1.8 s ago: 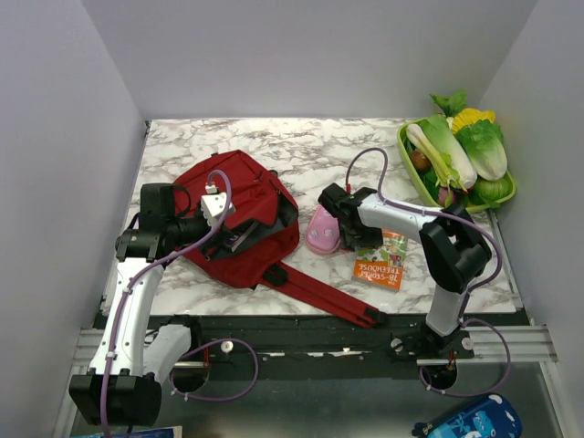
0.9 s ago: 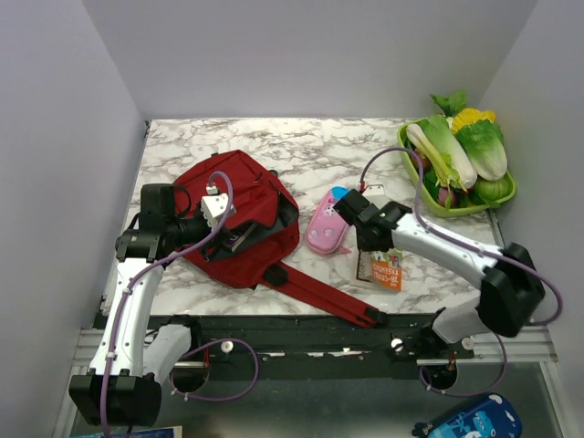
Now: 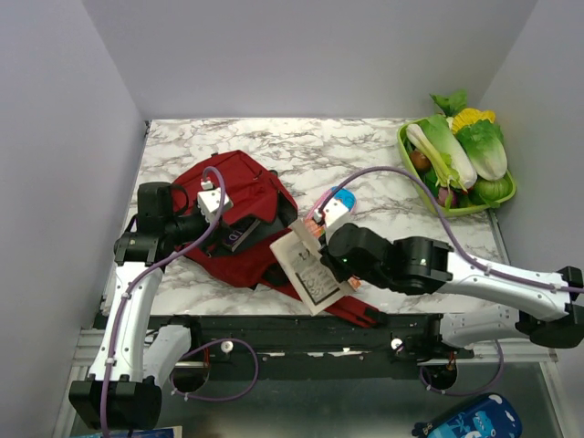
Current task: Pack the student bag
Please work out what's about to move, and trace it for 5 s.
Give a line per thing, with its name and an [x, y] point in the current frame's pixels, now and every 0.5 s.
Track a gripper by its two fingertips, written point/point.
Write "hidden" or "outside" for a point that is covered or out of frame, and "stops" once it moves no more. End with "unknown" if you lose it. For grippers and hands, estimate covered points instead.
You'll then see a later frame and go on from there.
orange Treehouse book: [315, 266] [277, 286] [262, 257] [258, 249] [261, 246] stops
pink and blue pencil case: [328, 217] [327, 217] [328, 216] [328, 216] [328, 216] [328, 218] [328, 219] [328, 219] [330, 219] [337, 219] [343, 220]
robot's right gripper: [324, 257]/[324, 257] [284, 271]/[284, 271] [267, 243]/[267, 243] [256, 230]/[256, 230] [243, 245]/[262, 222] [292, 214]/[295, 213] [298, 237]/[298, 237] [298, 234]/[298, 234] [295, 233]/[295, 233] [312, 242]/[316, 243] [297, 238]/[305, 241]

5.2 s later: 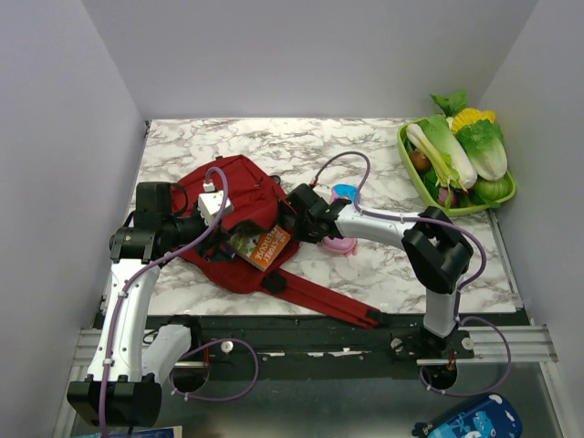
orange Treehouse book: [257, 244] [240, 248] [236, 250] [235, 250] [229, 248] [220, 239] stops
pink and blue pencil case: [342, 220] [341, 220] [341, 220] [341, 220] [341, 220] [341, 220] [341, 220] [341, 220] [339, 218] [317, 216] [323, 223]
robot's right gripper: [292, 237]/[298, 239] [268, 235]/[272, 235] [284, 241]/[289, 241] [276, 265]/[276, 265] [251, 261]/[251, 261] [228, 254]/[228, 254] [273, 241]/[290, 234] [346, 215]/[372, 223] [331, 214]/[352, 222] [323, 212]/[331, 215] [333, 220]/[333, 220]

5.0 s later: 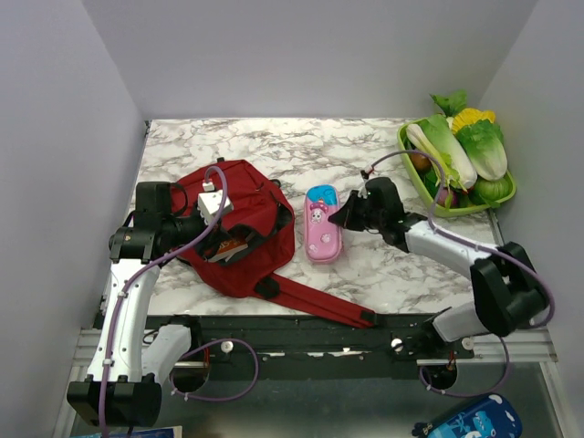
pink and blue pencil case: [323, 224] [305, 277] [276, 246] [270, 226] [276, 223] [273, 223] [271, 222] hidden hidden hidden hidden
robot's left gripper: [231, 234]/[231, 234] [234, 227]/[234, 227] [237, 239]/[237, 239] [237, 247]/[237, 247] [237, 246]/[237, 246] [237, 242]/[237, 242] [237, 241]/[237, 241] [236, 246]/[236, 246] [235, 246]/[236, 249] [237, 252]/[241, 271] [233, 234]/[241, 259]
robot's right gripper: [333, 220]/[333, 220] [314, 267]/[314, 267] [276, 231]/[276, 231] [268, 207]/[281, 205] [298, 224]/[317, 221] [306, 260]/[306, 260] [282, 244]/[282, 244] [261, 220]/[265, 220] [292, 224]/[302, 223] [276, 186]/[293, 186] [268, 197]/[283, 196]

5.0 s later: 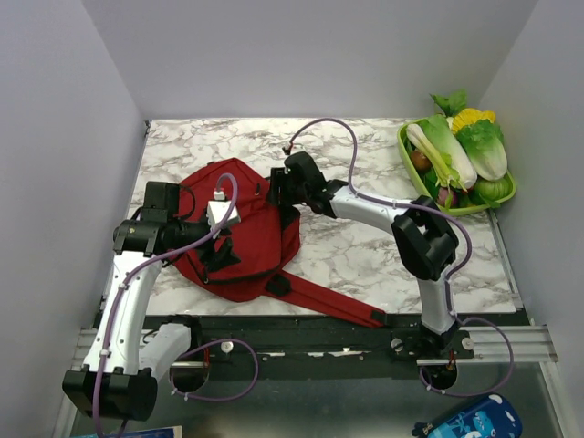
robot's left gripper: [233, 233]/[241, 259] [228, 217]/[239, 242] [228, 215]/[239, 240] [228, 219]/[239, 243] [183, 223]/[201, 240] [168, 255]/[180, 273] [198, 258]/[201, 282] [220, 266]/[220, 284] [221, 257]/[223, 273] [222, 261]/[222, 261] [220, 250]/[220, 250]
robot's right gripper: [268, 197]/[283, 195] [271, 194]/[276, 193] [272, 196]/[272, 196] [275, 196]/[284, 195] [266, 218]/[281, 208] [227, 297]/[232, 274] [248, 261]/[248, 261] [269, 253]/[273, 245] [257, 254]/[262, 239] [238, 267]/[243, 256] [229, 274]/[235, 262]

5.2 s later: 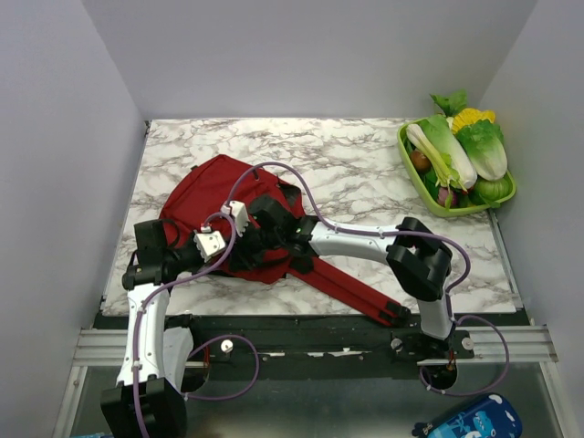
robot's left gripper: [220, 249]/[220, 249] [221, 260]/[221, 260] [222, 259]/[222, 259] [224, 256]/[224, 256] stops
robot's right gripper: [229, 269]/[234, 261] [231, 255]/[234, 250] [237, 268]/[245, 255] [240, 268]/[244, 261] [255, 249]/[257, 247] [254, 247]/[257, 244] [247, 266]/[261, 256] [243, 261]/[255, 257] [238, 258]/[246, 256] [240, 265]/[248, 263] [242, 261]/[242, 261]

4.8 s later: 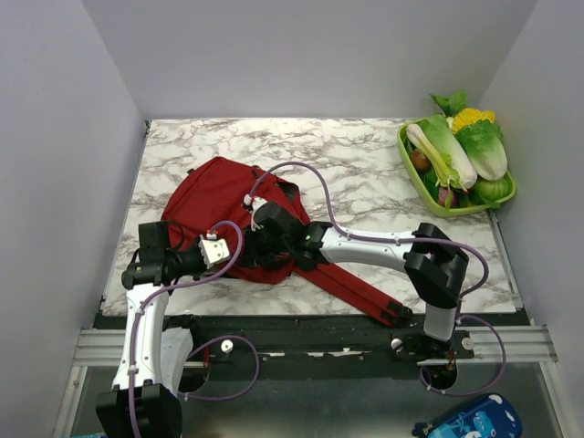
robot's left gripper: [225, 255]/[225, 255] [225, 256]/[225, 256] [226, 258]/[226, 258] [227, 234]/[232, 251] [246, 251]/[248, 269] [250, 266]/[250, 266] [248, 271]/[248, 271] [244, 267]/[244, 267] [236, 280]/[236, 280] stops
robot's right gripper: [242, 263]/[242, 263] [249, 256]/[249, 256] [264, 256]/[264, 256] [255, 256]/[255, 256] [256, 259]/[256, 259] [260, 257]/[260, 257] [272, 254]/[272, 254] [269, 254]/[269, 254] [257, 260]/[268, 248] [307, 272]/[307, 272] [273, 246]/[279, 242]

